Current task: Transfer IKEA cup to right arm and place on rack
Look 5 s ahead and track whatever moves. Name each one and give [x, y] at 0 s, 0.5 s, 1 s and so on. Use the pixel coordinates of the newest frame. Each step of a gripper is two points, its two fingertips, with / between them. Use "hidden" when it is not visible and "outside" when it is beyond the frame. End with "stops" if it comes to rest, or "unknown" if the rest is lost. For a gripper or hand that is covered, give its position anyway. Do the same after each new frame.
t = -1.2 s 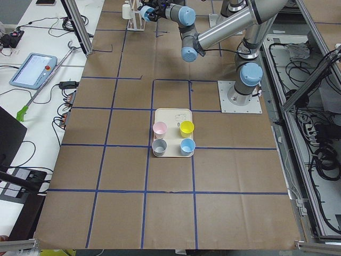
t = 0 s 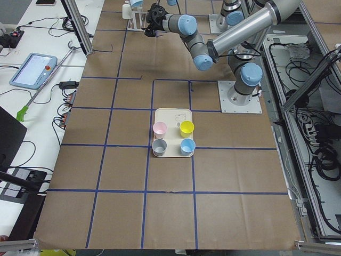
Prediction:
light blue cup: [136, 2] hidden hidden hidden hidden hidden hidden [128, 1] stops
robot's left gripper: [144, 28]/[150, 12] [140, 37]/[142, 21] [153, 39]/[151, 26] [162, 42]/[161, 31] [163, 45]/[163, 35] [161, 45]/[161, 34] [156, 45]/[156, 34] stops

